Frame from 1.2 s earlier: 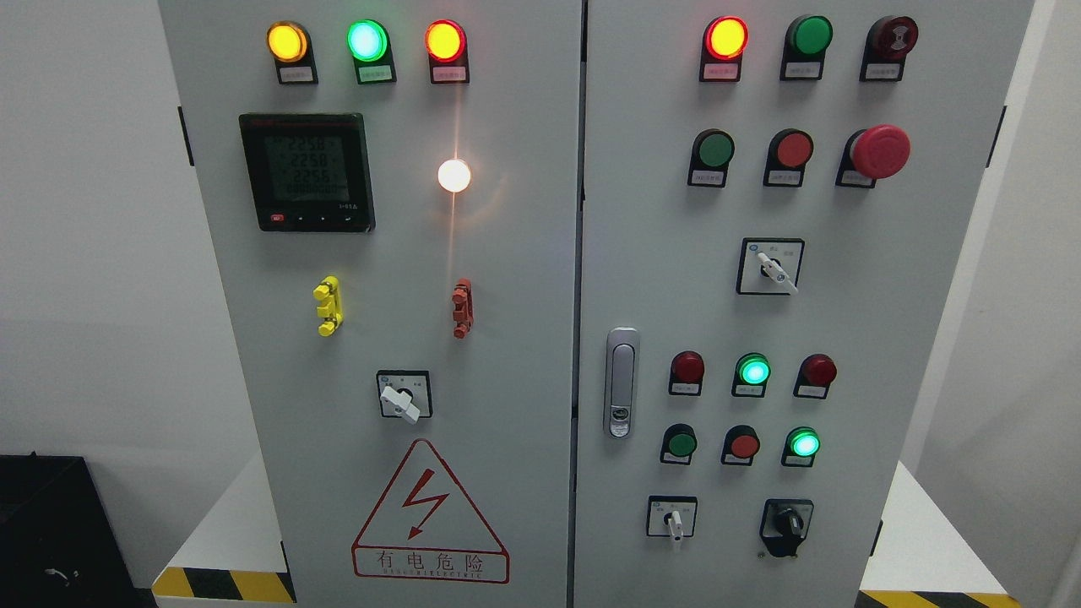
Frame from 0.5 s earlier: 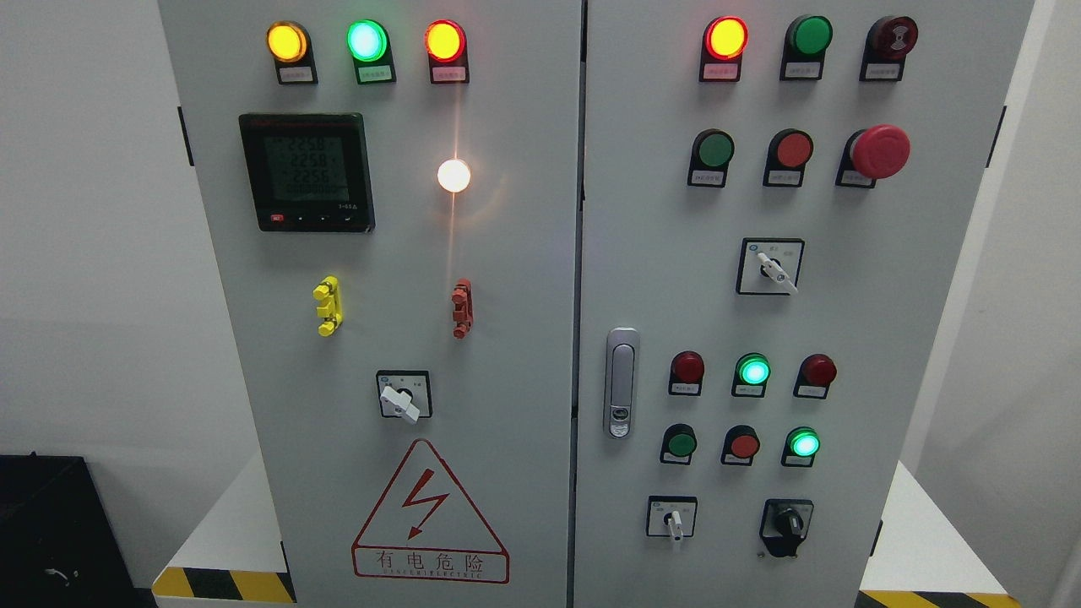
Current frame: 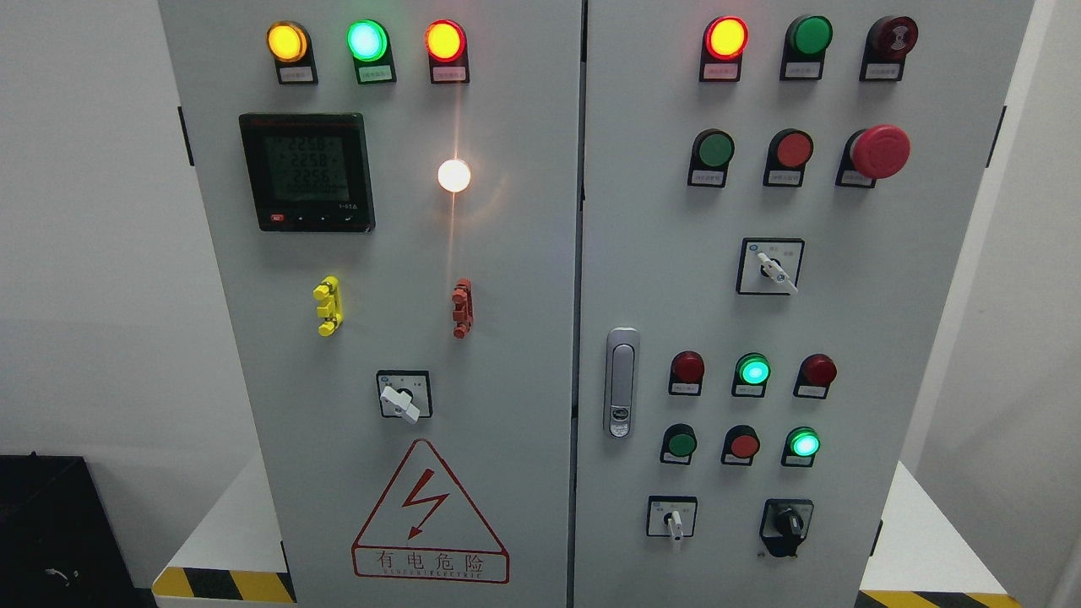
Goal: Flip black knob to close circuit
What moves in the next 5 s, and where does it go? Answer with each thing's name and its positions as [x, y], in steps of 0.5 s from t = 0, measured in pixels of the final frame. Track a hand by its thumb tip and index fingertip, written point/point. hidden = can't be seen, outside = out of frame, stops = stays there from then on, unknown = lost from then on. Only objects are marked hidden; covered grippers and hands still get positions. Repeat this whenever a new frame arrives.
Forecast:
right robot hand: outside outside outside outside outside outside [740, 606]/[802, 601] [751, 578]/[814, 573] [760, 560]/[824, 556] [767, 550]/[831, 547] [771, 543]/[835, 543]

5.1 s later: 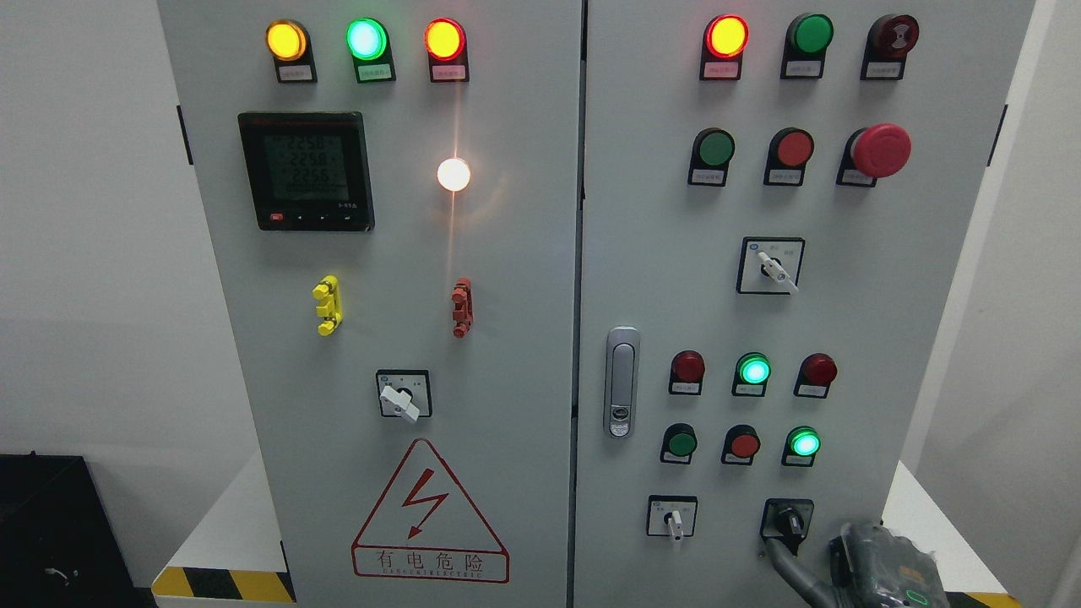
right robot hand: [772, 542]/[836, 542] [772, 542]/[836, 542] [774, 542]/[836, 542] [781, 545]/[845, 543] [790, 549]/[854, 546] [795, 550]/[861, 547] [796, 550]/[862, 546] [789, 548]/[854, 545] [785, 552]/[846, 554] [780, 573]/[836, 564] [806, 589]/[802, 569]

